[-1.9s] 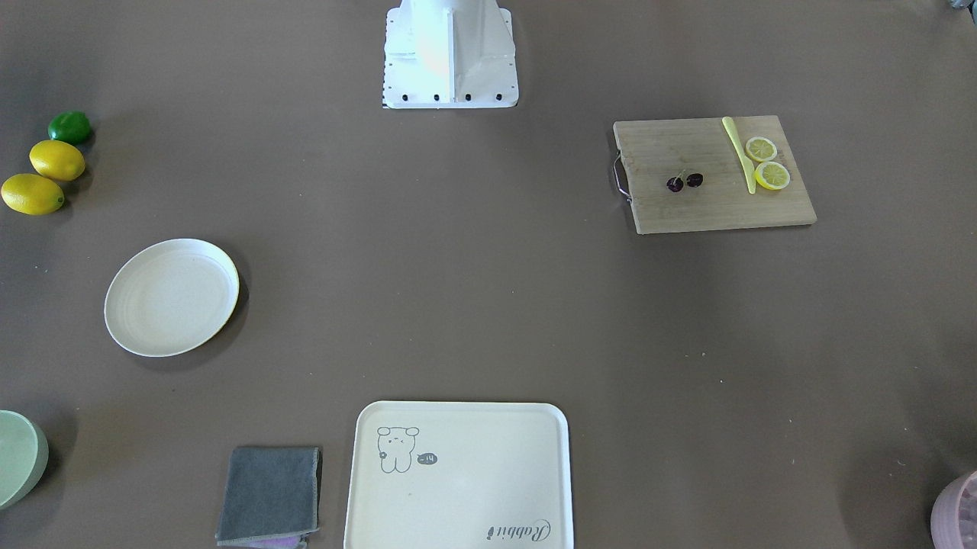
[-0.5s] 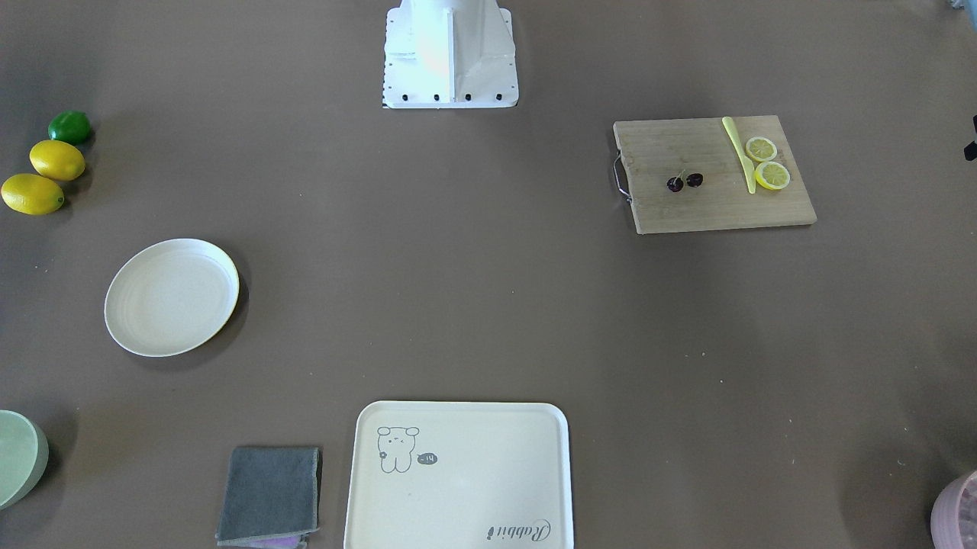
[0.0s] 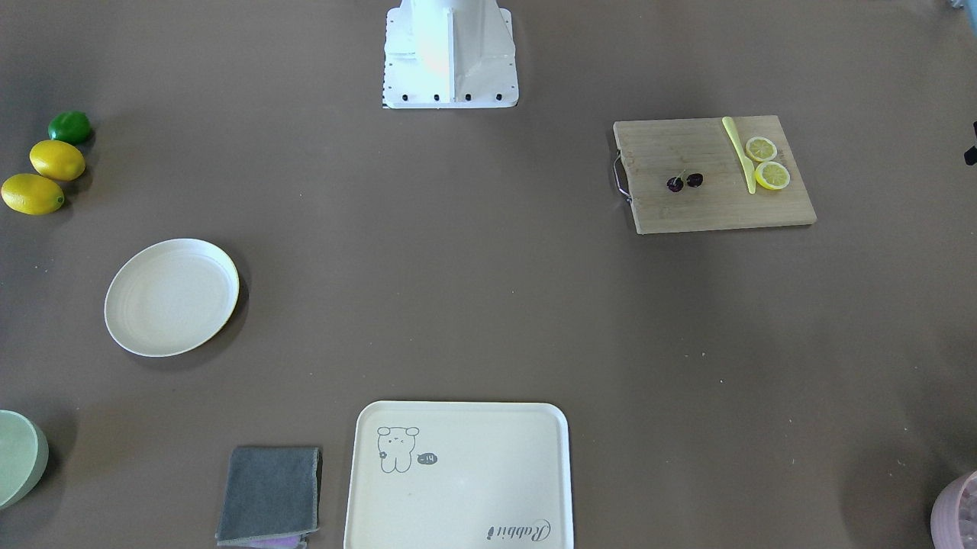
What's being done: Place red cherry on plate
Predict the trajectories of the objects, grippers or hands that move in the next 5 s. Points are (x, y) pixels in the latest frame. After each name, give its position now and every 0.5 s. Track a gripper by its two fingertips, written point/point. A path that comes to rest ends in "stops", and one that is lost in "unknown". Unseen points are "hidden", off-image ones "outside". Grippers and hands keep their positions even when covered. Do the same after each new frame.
white round plate: (171, 297) (171, 297) (171, 297) (171, 297) (171, 297) (180, 296) (207, 293) (233, 289) (281, 273) (369, 233) (424, 208)
robot's left gripper: outside/(971, 161) outside/(970, 163) outside/(967, 164) outside/(940, 170) outside/(933, 172) outside/(933, 173) outside/(934, 173) outside/(930, 173) (875, 160)/(824, 153) (775, 156)/(727, 150) (723, 158)/(683, 149)
robot's right gripper: outside outside outside (27, 222)/outside (97, 265)/(44, 274) (126, 296)/(78, 304) (139, 308)/(100, 315) (136, 307)/(132, 307) (236, 264)/(233, 264) (341, 218)/(338, 218) (374, 203)/(371, 203)

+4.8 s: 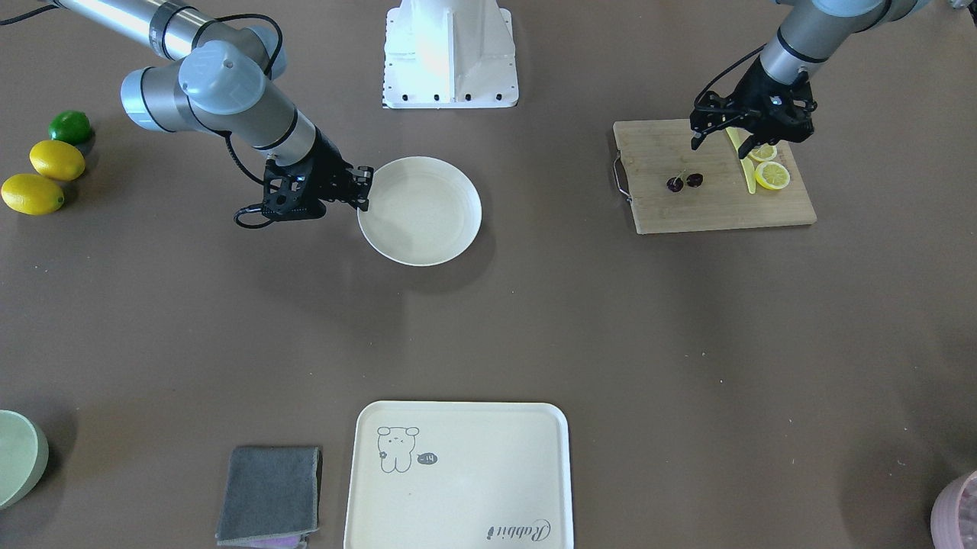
white round plate: (420, 210) (429, 205) (438, 199) stops
pair of dark red cherries: (684, 181) (684, 181) (684, 181) (684, 181) (684, 181) (666, 181) (614, 179) (561, 177) (499, 186) (450, 197) (444, 207)
robot's left gripper: (740, 156)/(696, 147) (710, 161)/(672, 153) (699, 172)/(663, 163) (694, 179)/(663, 172) (688, 178)/(671, 174) (687, 175)/(676, 173) (673, 169)/(672, 169) (582, 171)/(581, 170) (484, 177)/(482, 177) (447, 190)/(444, 190) (519, 200)/(470, 190)
robot's right gripper: (366, 206)/(364, 207) (378, 200)/(375, 201) (385, 197)/(383, 197) (393, 195)/(387, 196) (409, 192)/(368, 197) (417, 191)/(371, 195) (383, 210)/(336, 211) (282, 230)/(233, 234) (186, 233)/(135, 242) (165, 231)/(114, 242) (137, 229)/(85, 240)

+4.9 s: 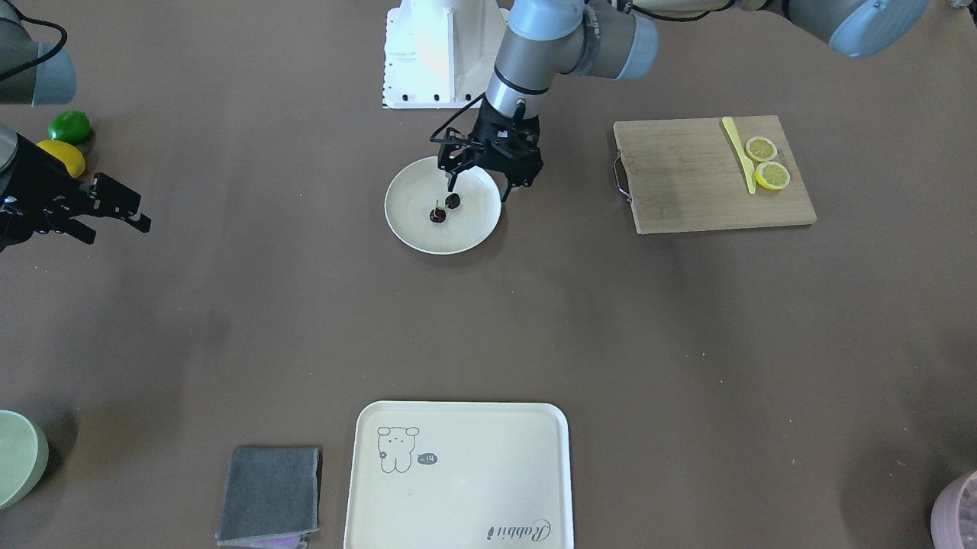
robot's left gripper: (499, 199)/(456, 189) (671, 224)/(615, 210) (894, 221)/(830, 202) outside/(929, 178) outside/(954, 177) outside/(955, 182) outside/(950, 180) outside/(953, 166) outside/(958, 168) stops
robot's right gripper: (147, 228)/(96, 239) (15, 243)/outside outside outside outside outside outside outside outside stops

